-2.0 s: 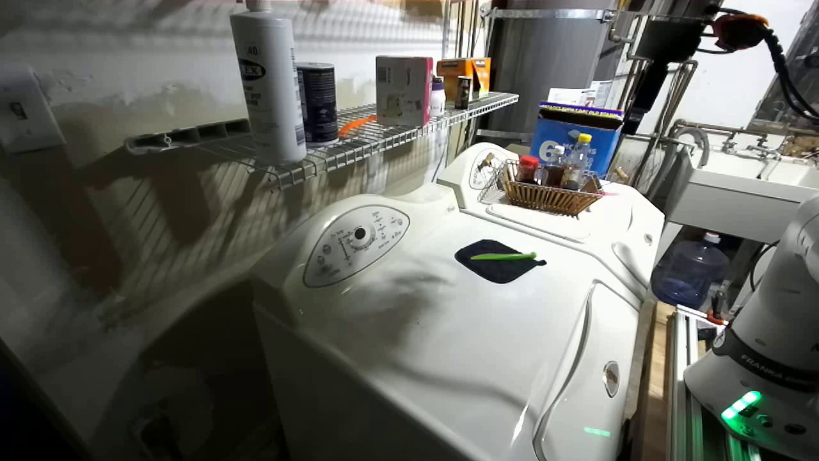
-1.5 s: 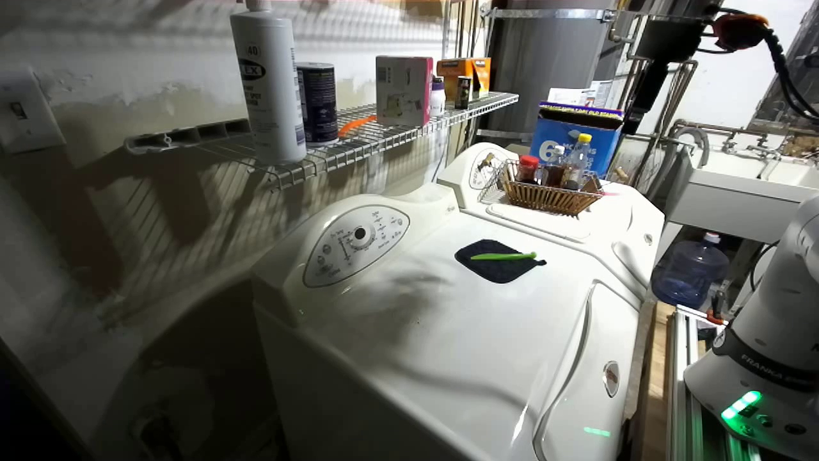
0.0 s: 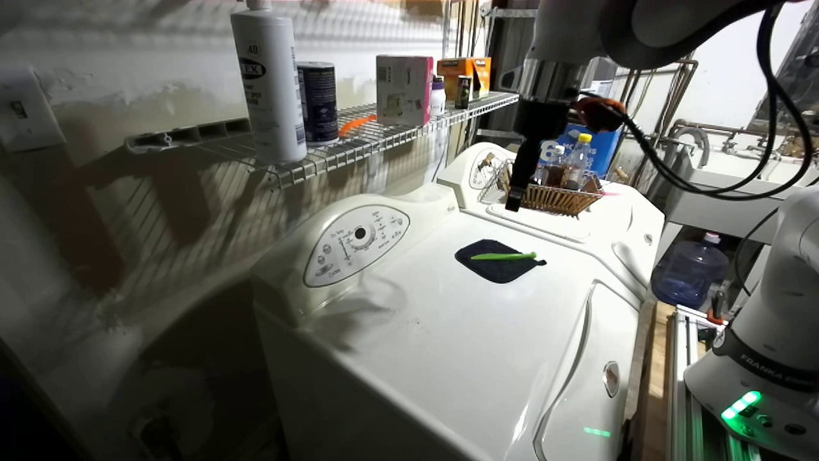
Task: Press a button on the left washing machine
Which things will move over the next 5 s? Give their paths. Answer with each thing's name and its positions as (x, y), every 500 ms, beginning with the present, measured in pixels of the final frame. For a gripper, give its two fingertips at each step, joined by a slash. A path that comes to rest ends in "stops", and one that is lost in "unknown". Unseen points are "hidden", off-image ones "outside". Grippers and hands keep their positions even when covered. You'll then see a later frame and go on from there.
gripper: (518, 192)/(511, 208) (466, 203)/(449, 213) (457, 204)/(439, 213) (433, 211)/(418, 218) (379, 249)/(369, 255) (348, 264)/(344, 265) (332, 268)/(332, 268) (325, 266)/(324, 266) stops

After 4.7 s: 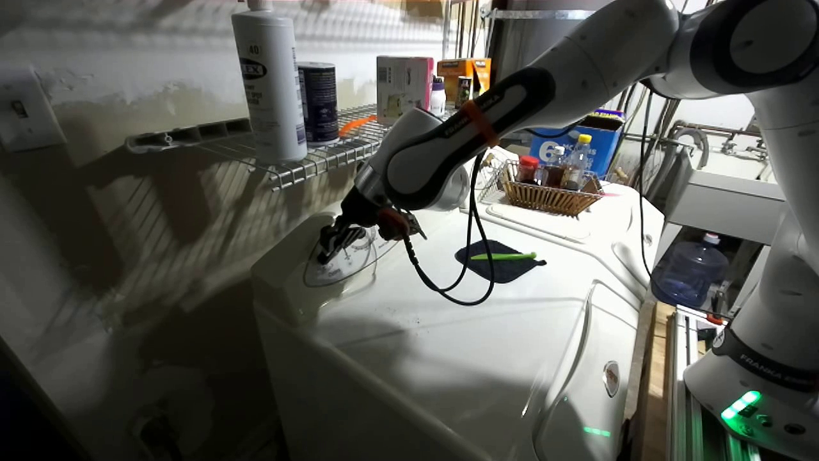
gripper: (323, 260)/(323, 261) (324, 263)/(324, 263) (325, 263)/(325, 263) (324, 271)/(323, 271) (379, 268)/(373, 271) (459, 221)/(438, 230) (485, 170)/(453, 185) (486, 163)/(454, 178) stops

